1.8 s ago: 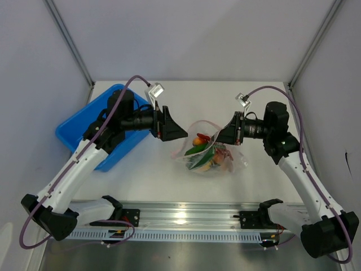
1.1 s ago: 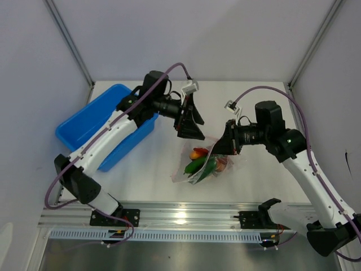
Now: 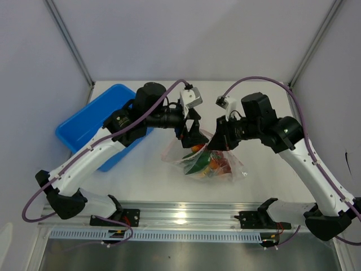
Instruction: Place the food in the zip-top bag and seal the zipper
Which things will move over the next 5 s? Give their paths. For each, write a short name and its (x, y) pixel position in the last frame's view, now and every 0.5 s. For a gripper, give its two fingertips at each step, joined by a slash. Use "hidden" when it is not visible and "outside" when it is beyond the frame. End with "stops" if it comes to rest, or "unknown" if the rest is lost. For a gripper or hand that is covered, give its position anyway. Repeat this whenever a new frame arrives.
clear zip-top bag with toy food: (205, 159) (202, 163) (201, 164) (199, 163) (197, 167) (197, 166) (197, 164) (197, 160) (201, 163) (208, 171) (206, 178)
robot's left gripper: (202, 119)/(209, 140) (205, 127)/(205, 148) (206, 141)/(207, 161) (197, 141)/(202, 159) (198, 149)/(199, 153) (196, 147)/(199, 163) (192, 148)/(196, 163) (189, 150)/(193, 162) (194, 153)/(196, 159) (198, 162)/(199, 163) (199, 164)/(199, 164)
robot's right gripper: (208, 147)/(208, 147) (206, 151)/(206, 151) (205, 151)/(205, 150) (202, 148)/(203, 148) (200, 147)/(201, 146) (199, 144)/(200, 144) (201, 140)/(201, 140) (203, 137)/(203, 137) (201, 140)/(202, 140) (203, 147)/(204, 147) (206, 152)/(214, 148)

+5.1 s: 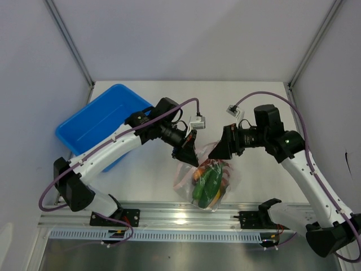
clear zip-top bag with toy food: (207, 178) (207, 178) (208, 179) (208, 178) (206, 175) (203, 170) (203, 167) (203, 166) (203, 169) stops
robot's left gripper: (199, 165)/(199, 166) (199, 166)/(199, 166) (199, 166)/(199, 166) (199, 167)/(199, 167) (200, 159)/(199, 170) (205, 120)/(213, 139) (204, 121)/(215, 141) (205, 121)/(212, 133) (211, 127)/(217, 144) (214, 132)/(217, 143) (216, 141)/(216, 141)
robot's right gripper: (209, 156)/(216, 152) (211, 163)/(215, 157) (214, 161)/(216, 159) (215, 155)/(216, 154) (214, 149)/(214, 149) (207, 147)/(207, 147) (209, 144)/(209, 144) (209, 144)/(209, 144) (209, 147)/(209, 147) stops

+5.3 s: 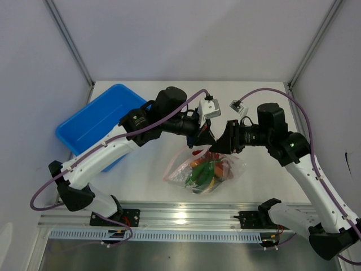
robot's left gripper: (216, 141)/(216, 141) (218, 145)/(218, 145) (217, 144)/(217, 144) (217, 144)/(217, 144) (211, 151)/(211, 151) (210, 147)/(210, 147) (209, 146)/(209, 146) (209, 146)/(209, 146) (209, 146)/(209, 146) (208, 145)/(208, 145) (208, 143)/(208, 144)
robot's right gripper: (210, 149)/(213, 148) (213, 149)/(213, 148) (213, 148)/(213, 148) (217, 143)/(217, 143) (214, 148)/(216, 143) (214, 154)/(217, 148) (210, 156)/(214, 151) (208, 151)/(214, 144) (205, 152)/(206, 149) (205, 150)/(205, 150) (211, 141)/(211, 141)

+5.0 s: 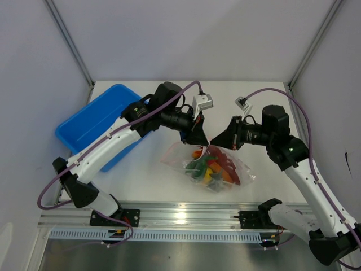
clear zip-top bag with toy food: (209, 165) (209, 168) (208, 168) (208, 169) (208, 171) (206, 172) (203, 164) (213, 158) (206, 163) (200, 166) (200, 166)
robot's left gripper: (208, 143)/(208, 144) (205, 145)/(205, 145) (205, 145)/(205, 145) (205, 145)/(205, 145) (205, 146)/(205, 146) (205, 148)/(205, 148) (203, 142)/(204, 143) (199, 144)/(199, 144) (187, 155)/(187, 155) (191, 152)/(191, 152) (191, 152)/(191, 152)
robot's right gripper: (211, 141)/(211, 141) (210, 148)/(213, 143) (207, 153)/(212, 145) (206, 153)/(213, 141) (202, 154)/(204, 147) (201, 156)/(201, 156) (200, 145)/(200, 145) (212, 136)/(212, 136) (214, 137)/(215, 137) (201, 140)/(203, 135) (197, 143)/(197, 142)

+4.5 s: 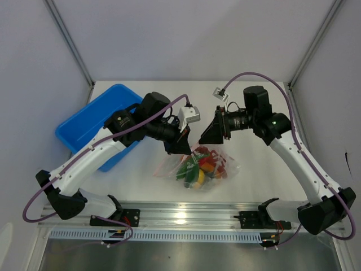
clear zip-top bag with toy food: (199, 166) (200, 167) (202, 164) (207, 161) (210, 160) (209, 161) (209, 161) (209, 162) (207, 162) (203, 161) (200, 160)
robot's left gripper: (191, 152)/(191, 152) (191, 152)/(192, 153) (192, 148)/(192, 149) (179, 155)/(179, 156) (172, 151)/(176, 158) (187, 131)/(194, 145) (195, 132)/(200, 143) (199, 140)/(199, 141) (189, 144)/(189, 144) (175, 145)/(176, 145) (159, 148)/(159, 148)
robot's right gripper: (199, 141)/(201, 137) (197, 143)/(197, 142) (203, 140)/(203, 140) (216, 133)/(216, 133) stops

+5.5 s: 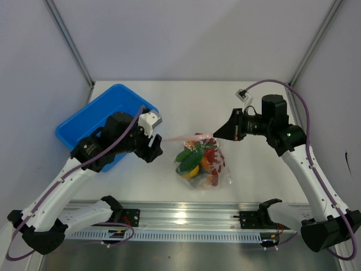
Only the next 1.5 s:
clear zip-top bag with toy food: (200, 160) (204, 156) (213, 153) (221, 151)
robot's left gripper: (151, 141)/(162, 151) (151, 122)/(168, 135) (153, 128)/(169, 140) (157, 142)/(173, 150)
robot's right gripper: (214, 134)/(214, 134) (222, 122)/(222, 122) (229, 105)/(246, 108) (226, 144)/(247, 146)

